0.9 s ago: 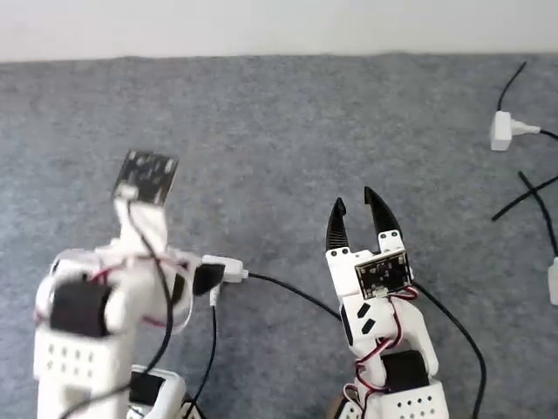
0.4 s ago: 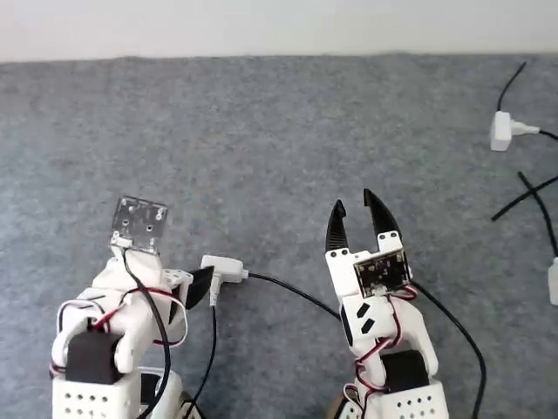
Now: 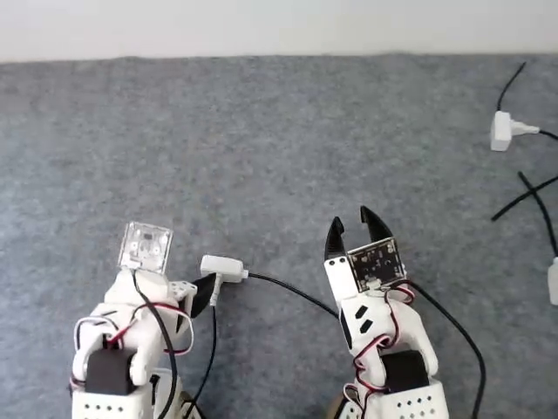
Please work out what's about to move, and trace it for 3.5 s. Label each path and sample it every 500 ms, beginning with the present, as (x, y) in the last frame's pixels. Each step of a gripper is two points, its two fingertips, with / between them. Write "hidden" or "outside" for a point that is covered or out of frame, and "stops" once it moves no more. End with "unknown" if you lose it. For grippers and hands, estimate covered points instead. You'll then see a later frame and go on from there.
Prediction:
left gripper: (137, 293)/(215, 273) (145, 306)/(219, 292) stops
right gripper: (337, 217)/(362, 206) (336, 237)/(359, 227) (337, 275)/(359, 264) (350, 294)/(371, 286) (357, 305)/(378, 299) stops

